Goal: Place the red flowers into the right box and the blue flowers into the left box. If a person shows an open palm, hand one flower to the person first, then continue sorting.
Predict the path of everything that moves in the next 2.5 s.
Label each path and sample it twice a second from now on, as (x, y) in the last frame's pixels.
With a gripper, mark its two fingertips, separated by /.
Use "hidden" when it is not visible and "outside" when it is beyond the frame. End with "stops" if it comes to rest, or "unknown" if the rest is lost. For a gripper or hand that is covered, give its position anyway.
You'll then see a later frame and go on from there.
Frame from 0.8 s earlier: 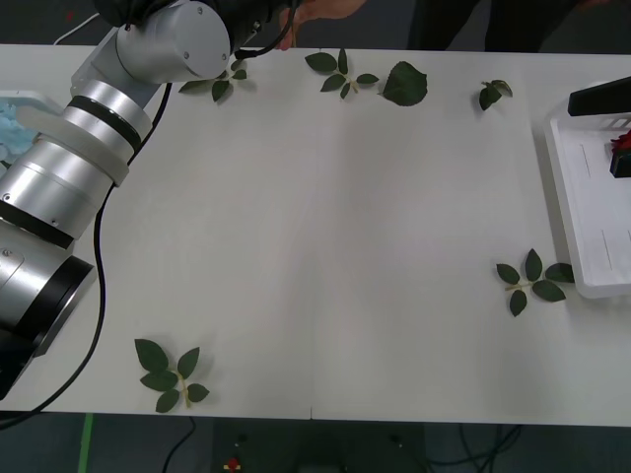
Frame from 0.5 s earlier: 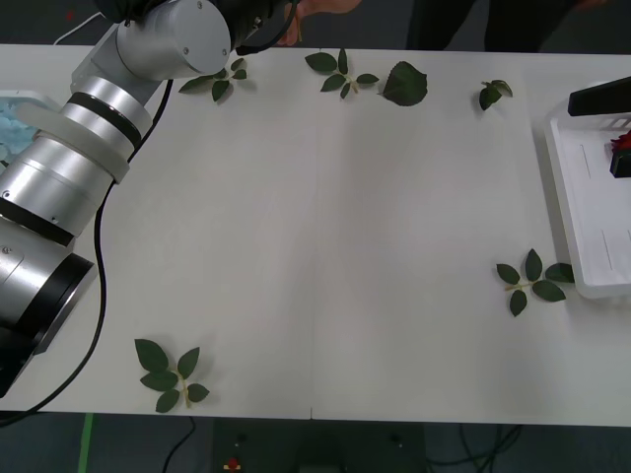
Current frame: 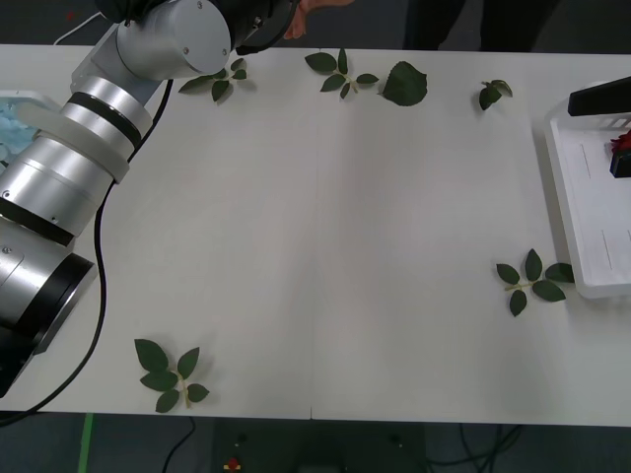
left gripper: outside outside outside outside (95, 66)/(95, 148) (97, 118)/(86, 196)

